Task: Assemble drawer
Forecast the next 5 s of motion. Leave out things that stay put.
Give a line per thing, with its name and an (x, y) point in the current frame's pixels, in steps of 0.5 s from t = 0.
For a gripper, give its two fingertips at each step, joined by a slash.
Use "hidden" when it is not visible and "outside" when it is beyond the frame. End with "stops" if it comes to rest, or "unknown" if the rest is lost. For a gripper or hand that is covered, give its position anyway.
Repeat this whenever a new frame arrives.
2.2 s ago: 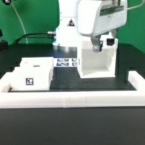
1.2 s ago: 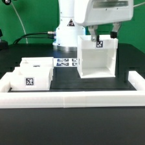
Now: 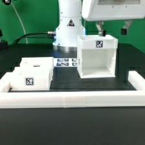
white drawer housing: (97, 56) (97, 56) (97, 56) (97, 56) (97, 56) (98, 56) (99, 58) (101, 62) (101, 68) (101, 67) (97, 66)
gripper: (105, 36)/(123, 35) (106, 37)/(125, 36) (104, 38)/(124, 37) (103, 44)/(123, 43) (109, 44)/(117, 43) (112, 43)/(114, 43) (114, 44)/(115, 44) (118, 49)/(120, 49) (119, 54)/(120, 54) (120, 53)/(122, 53) (116, 52)/(118, 52)

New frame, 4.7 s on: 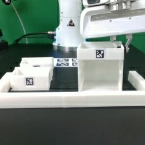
white drawer housing: (101, 67) (95, 66) (103, 65) (113, 65) (119, 66) (121, 68) (123, 71) stops
gripper: (121, 53)/(123, 53) (114, 51)/(115, 51) (118, 51)/(120, 50) (123, 51)/(124, 51) (124, 52)/(124, 52) (125, 57)/(126, 57) (129, 61)/(130, 61) (129, 60)/(132, 62) (128, 59)/(135, 61) (119, 47)/(129, 46) (115, 49)/(130, 48)

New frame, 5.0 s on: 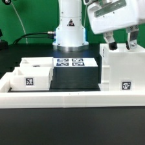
white drawer housing: (124, 72) (118, 72) stops
gripper: (115, 49)/(130, 48) (98, 43)/(123, 39) (91, 47)/(118, 42) (52, 47)/(77, 43) (48, 48)/(73, 44) (39, 58)/(63, 58) (37, 62)/(61, 61) (37, 68)/(60, 67) (36, 76)/(58, 75) (35, 79)/(57, 79) (43, 79)/(50, 79)

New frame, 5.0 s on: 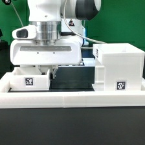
white drawer with knob: (31, 79) (29, 78) (31, 77) (34, 72) (42, 74) (47, 76) (57, 77) (65, 78) (66, 78) (66, 78) (62, 78)
gripper: (43, 79)/(50, 79) (46, 79)/(47, 79) (47, 78)/(49, 78) (51, 73)/(53, 73) (56, 75)/(58, 75) (56, 74)/(57, 74) (59, 74)/(60, 73) (57, 74)/(58, 74) (58, 74)/(58, 74) (58, 74)/(58, 74) (54, 74)/(54, 74)

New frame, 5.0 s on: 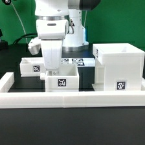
white drawer housing: (118, 72) (118, 72) (118, 72) (118, 72) (118, 72) (118, 72) (118, 72) (119, 72) (123, 72) (124, 72) (125, 72)
white drawer with knob: (62, 78) (65, 80) (69, 82) (70, 82) (73, 83) (76, 83) (78, 84) (85, 84) (88, 84) (89, 85) (86, 85)
gripper: (54, 74)/(54, 74) (54, 75)/(54, 75) (60, 78)/(60, 77) (63, 79)/(63, 78) (66, 80)/(66, 79) (66, 81)/(66, 80) (68, 81)/(68, 81) (74, 82)/(74, 81) (77, 82)/(77, 81) (79, 82)/(79, 82) (79, 82)/(79, 82)

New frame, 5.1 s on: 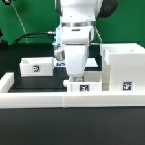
white drawer with knob: (85, 85) (86, 84) (88, 84) (91, 84) (92, 84) (91, 84) stops
gripper: (79, 82)/(79, 82) (80, 80)/(80, 79) (81, 80)/(81, 80) (83, 80)/(83, 80) (83, 80)/(83, 80) (83, 81)/(83, 80) (83, 81)/(83, 80) (83, 81)/(83, 80) (83, 81)/(83, 80) (82, 81)/(82, 81) (82, 81)/(82, 81)

